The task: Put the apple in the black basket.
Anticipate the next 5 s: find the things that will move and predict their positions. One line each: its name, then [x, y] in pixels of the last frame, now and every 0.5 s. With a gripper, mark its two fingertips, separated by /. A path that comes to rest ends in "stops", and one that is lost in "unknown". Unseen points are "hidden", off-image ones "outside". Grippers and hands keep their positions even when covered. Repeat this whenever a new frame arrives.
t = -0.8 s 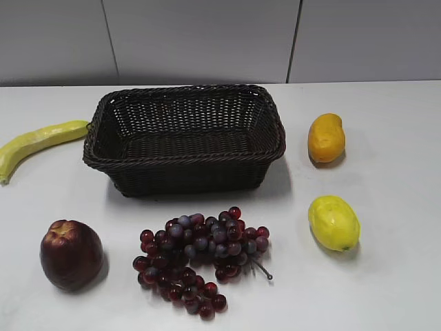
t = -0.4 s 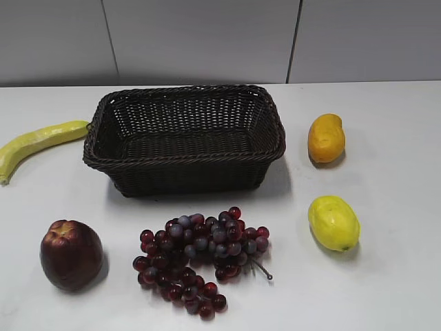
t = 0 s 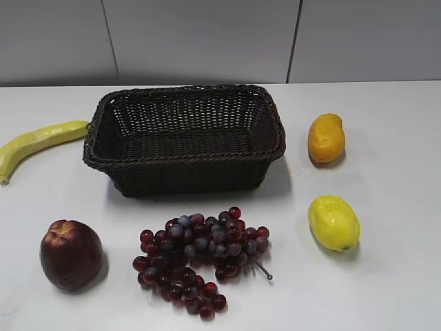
dark red apple: [71, 255] [71, 255] [71, 255] [71, 255] [71, 255] [71, 255] [71, 255] [64, 247] [81, 207] [136, 144] [178, 130]
robot's left gripper: outside outside outside outside/[10, 201] [26, 222]/[64, 244] [41, 229]/[77, 251] [45, 236]/[78, 256] [47, 237]/[77, 256] [27, 130]/[55, 155] [111, 73]/[131, 95] [165, 114]/[182, 133]

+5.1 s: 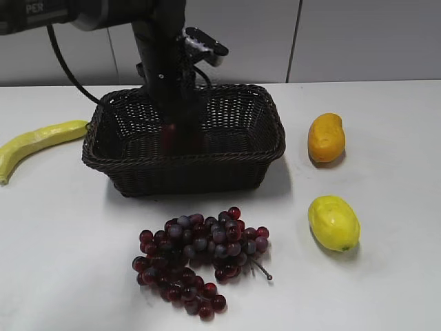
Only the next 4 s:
robot's left gripper: [169, 118]/[186, 136] [178, 120]/[197, 139] [151, 73]/[176, 97] [40, 65]/[76, 79] outside outside stops

